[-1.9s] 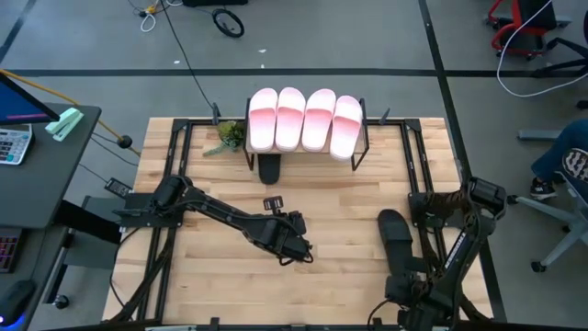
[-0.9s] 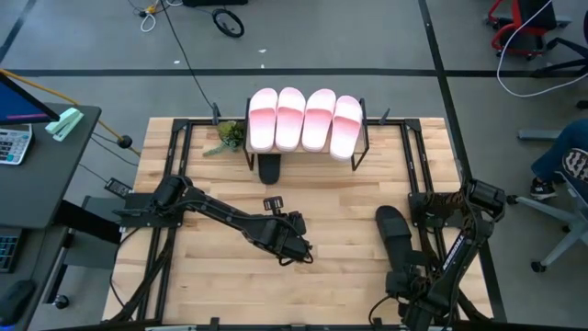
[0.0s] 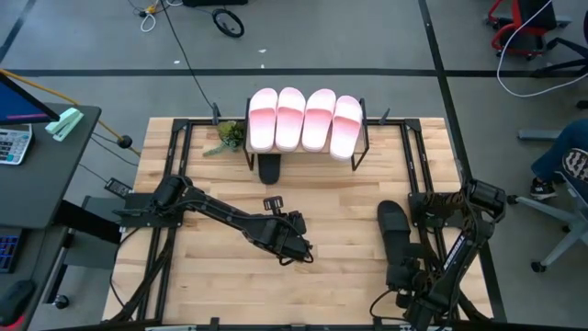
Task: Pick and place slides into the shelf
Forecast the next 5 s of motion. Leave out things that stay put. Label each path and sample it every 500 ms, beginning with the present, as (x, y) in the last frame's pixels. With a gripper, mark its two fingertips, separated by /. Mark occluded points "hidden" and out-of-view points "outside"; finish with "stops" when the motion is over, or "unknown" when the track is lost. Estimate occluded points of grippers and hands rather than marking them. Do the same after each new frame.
black slide sandal: (396, 236) (396, 234) (368, 236) (347, 211) (325, 185) (303, 159) (298, 157) stops
robot's left gripper: (286, 220)/(286, 220) (285, 222)/(286, 223) (250, 210)/(251, 211) (226, 178)/(227, 179) stops
robot's right gripper: (400, 270)/(401, 263) (399, 267)/(399, 264) (374, 269)/(374, 268) (310, 232)/(310, 232) (305, 199)/(305, 199) (306, 184)/(306, 184) (301, 181)/(301, 181) (298, 174)/(299, 174) (298, 175)/(298, 174) (295, 179)/(296, 174) (293, 199)/(294, 192)

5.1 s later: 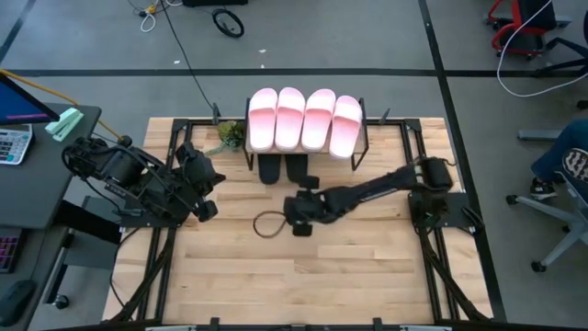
robot's left gripper: (225, 178)/(225, 178) (224, 176)/(225, 179) (205, 172)/(205, 174) (214, 191)/(214, 193) (218, 212)/(218, 213) (212, 202)/(212, 204) (214, 187)/(214, 189) (214, 185)/(214, 187) (214, 185)/(214, 186) (219, 206)/(219, 207) (218, 215)/(218, 217)
robot's right gripper: (294, 205)/(295, 198) (322, 227)/(322, 218) (362, 228)/(362, 220) (376, 237)/(373, 230) (373, 246)/(369, 238) (365, 228)/(362, 221) (356, 209)/(354, 202) (364, 208)/(362, 201) stops

